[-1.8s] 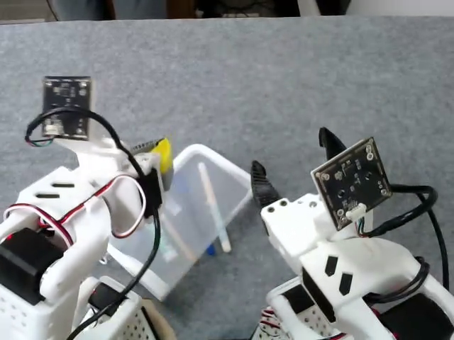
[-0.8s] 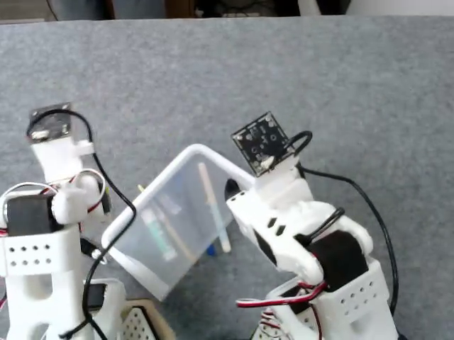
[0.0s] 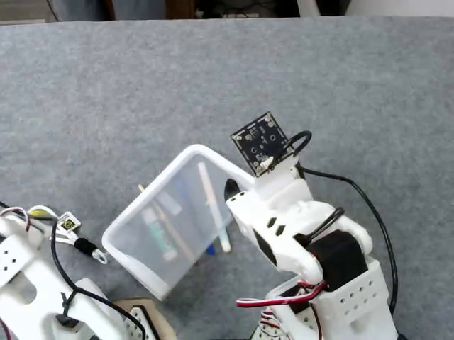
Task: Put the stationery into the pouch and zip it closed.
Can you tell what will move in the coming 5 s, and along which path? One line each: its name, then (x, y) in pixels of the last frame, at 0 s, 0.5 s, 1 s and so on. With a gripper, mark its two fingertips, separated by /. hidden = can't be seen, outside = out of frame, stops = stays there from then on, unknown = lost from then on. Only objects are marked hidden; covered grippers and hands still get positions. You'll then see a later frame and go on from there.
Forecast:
translucent mesh zipper pouch: (179, 219) (179, 219) (179, 219) (179, 219) (179, 219) (179, 219) (179, 219) (179, 219) (179, 217) (186, 205) (197, 194)
white cord zipper pull loop: (62, 231) (62, 231) (62, 231) (62, 231) (62, 231) (62, 230) (64, 228) (78, 220) (90, 197) (114, 159) (146, 130)
left gripper: (21, 212)/(44, 212) (15, 227)/(38, 227) (20, 223)/(40, 237) (24, 214)/(40, 236) (33, 211)/(45, 230) (40, 213)/(48, 224) (43, 213)/(48, 218) (59, 198)/(64, 201) (75, 176)/(81, 179) (108, 142)/(114, 145) (141, 117)/(147, 120)
right gripper: (230, 179)/(282, 156) (230, 179)/(282, 156) (230, 179)/(282, 156) (230, 179)/(282, 156) (230, 179)/(282, 156) (230, 179)/(282, 156) (230, 179)/(282, 156) (230, 179)/(282, 156) (230, 178)/(282, 155) (226, 167)/(280, 143) (210, 146)/(266, 116)

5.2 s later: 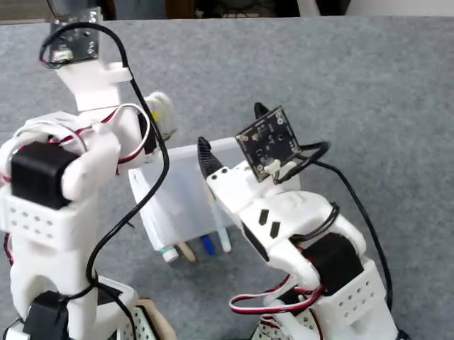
translucent mesh zipper pouch: (201, 193) (211, 192) (214, 197) (220, 203) (225, 212) (228, 218) (227, 215) (222, 211) (219, 209) stops
white cord zipper pull loop: (157, 122) (180, 127) (178, 132) (188, 147) (191, 154) (189, 156) (188, 157) (187, 157) (182, 160) (176, 164) (176, 166)
left gripper: (151, 110)/(157, 113) (173, 116)/(179, 118) (162, 121)/(171, 121) (171, 134)/(182, 134) (174, 138)/(185, 138) (174, 137)/(184, 138) (174, 137)/(184, 138) (174, 138)/(184, 138) (169, 141)/(179, 141) (161, 144)/(172, 144) (159, 146)/(170, 146)
right gripper: (201, 137)/(258, 103) (204, 148)/(265, 113) (199, 169)/(256, 134) (189, 181)/(241, 143) (183, 184)/(217, 157) (182, 182)/(192, 173) (181, 180)/(200, 161) (177, 186)/(215, 143) (169, 194)/(213, 139) (163, 189)/(202, 139) (165, 185)/(191, 151)

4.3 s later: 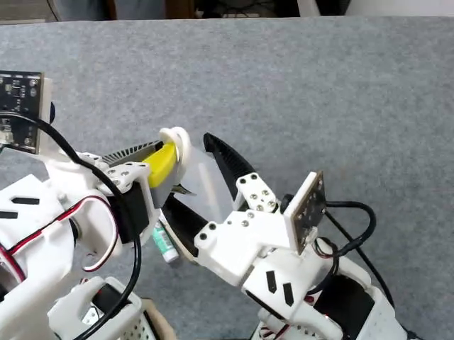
translucent mesh zipper pouch: (218, 205) (218, 207) (218, 209) (219, 210) (225, 208) (231, 207) (238, 235) (240, 261) (241, 246) (243, 231) (245, 216)
white cord zipper pull loop: (176, 163) (176, 165) (176, 168) (178, 168) (184, 160) (190, 152) (250, 145) (299, 152) (283, 133) (266, 115) (249, 96)
left gripper: (162, 143)/(173, 143) (160, 145)/(171, 145) (157, 148)/(169, 147) (151, 149)/(166, 149) (131, 149)/(165, 150) (112, 149)/(164, 152) (110, 184)/(155, 178) (114, 191)/(158, 186) (118, 192)/(161, 188) (121, 194)/(165, 191) (125, 196)/(168, 194)
right gripper: (162, 191)/(206, 134) (164, 186)/(196, 146) (167, 182)/(185, 159) (170, 177)/(178, 167) (177, 171)/(186, 162) (184, 165)/(194, 156) (245, 160)/(255, 150) (289, 168)/(301, 158) (274, 146)/(286, 138) (258, 123)/(271, 117) (243, 101)/(255, 97)

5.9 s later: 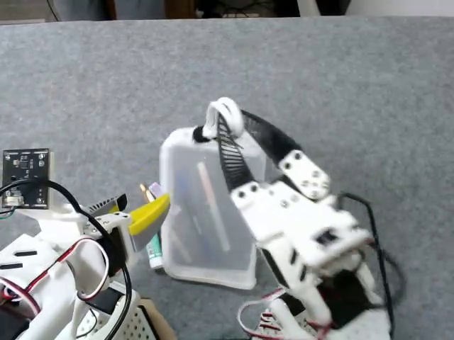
translucent mesh zipper pouch: (211, 208) (234, 241) (239, 244) (243, 248) (238, 258) (241, 270) (244, 271) (243, 266) (240, 258) (225, 239) (195, 220)
white cord zipper pull loop: (221, 121) (280, 154) (281, 159) (281, 164) (265, 178) (258, 192) (262, 197) (261, 197) (257, 193) (251, 185) (229, 178)
left gripper: (125, 196)/(168, 194) (125, 196)/(168, 194) (137, 200)/(181, 204) (149, 203)/(193, 215) (172, 197)/(216, 218) (197, 208)/(236, 239) (204, 214)/(242, 248) (208, 215)/(245, 248) (216, 218)/(240, 237) (210, 205)/(217, 207) (167, 187)/(175, 187)
right gripper: (220, 115)/(234, 110) (282, 132)/(302, 130) (282, 133)/(300, 131) (281, 134)/(299, 132) (263, 146)/(281, 143) (252, 153)/(270, 149) (254, 155)/(272, 150) (251, 159)/(269, 154) (247, 165)/(264, 160) (248, 169)/(265, 165) (242, 170)/(259, 165)

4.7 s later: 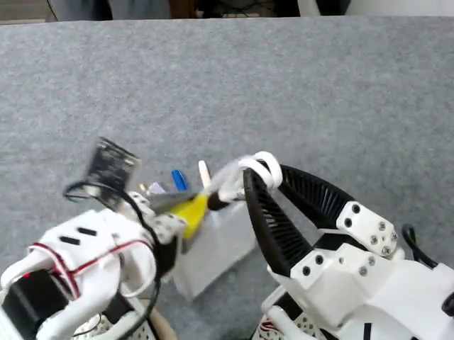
translucent mesh zipper pouch: (216, 228) (180, 214) (162, 223) (163, 229) (168, 242) (229, 230) (224, 231) (223, 232) (223, 232) (225, 234) (226, 237)
white cord zipper pull loop: (247, 181) (216, 176) (210, 190) (243, 207) (247, 209) (277, 191) (273, 184) (267, 185) (264, 185) stops
left gripper: (199, 194)/(206, 195) (146, 182)/(154, 181) (131, 206)/(139, 205) (113, 229)/(150, 232) (112, 227)/(149, 233) (99, 201)/(144, 219) (124, 164)/(168, 184) (159, 128)/(200, 141) (189, 126)/(228, 136) (198, 142)/(235, 150) (196, 152)/(229, 161)
right gripper: (248, 169)/(265, 165) (238, 170)/(255, 164) (234, 173)/(251, 167) (262, 178)/(282, 174) (259, 179)/(278, 175) (258, 176)/(276, 171) (252, 168)/(271, 163) (245, 170)/(263, 165) stops

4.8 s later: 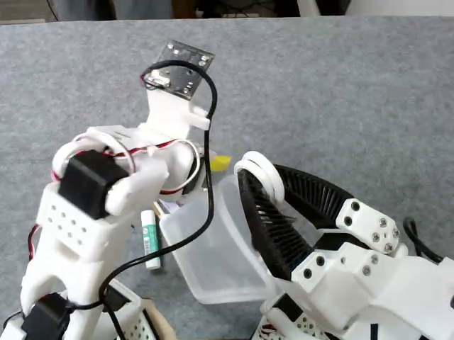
translucent mesh zipper pouch: (228, 238) (222, 235) (215, 231) (211, 229) (201, 227) (204, 244) (205, 283) (209, 285) (206, 282) (207, 244) (209, 207)
white cord zipper pull loop: (262, 186) (262, 186) (262, 186) (262, 186) (256, 188) (255, 195) (260, 220) (261, 220) (260, 214) (269, 200) (278, 186)
green and white glue stick: (150, 239) (147, 240) (143, 241) (141, 242) (140, 242) (140, 242) hidden hidden hidden hidden (140, 242)
blue capped marker: hidden hidden hidden hidden hidden (192, 213) (192, 213) (192, 213) (192, 213) (203, 193) (214, 173)
pastel highlighter pen: (209, 202) (209, 202) (209, 202) (209, 202) (209, 202) (209, 202) (209, 202) (209, 202) (209, 202) (222, 193) (236, 183)
left gripper: (197, 150)/(231, 159) (195, 155)/(228, 163) (193, 159)/(225, 168) (192, 161)/(223, 171) (191, 174)/(198, 178) (185, 183)/(192, 187) (179, 226)/(188, 232) (181, 227)/(204, 254) (182, 232)/(189, 237) (176, 212)/(182, 216) (170, 191)/(176, 195)
right gripper: (242, 169)/(260, 164) (242, 169)/(260, 164) (242, 169)/(260, 164) (242, 169)/(260, 164) (242, 169)/(260, 164) (248, 170)/(267, 165) (253, 175)/(272, 169) (253, 175)/(272, 169) (250, 178)/(270, 171) (254, 177)/(271, 166) (258, 176)/(273, 161)

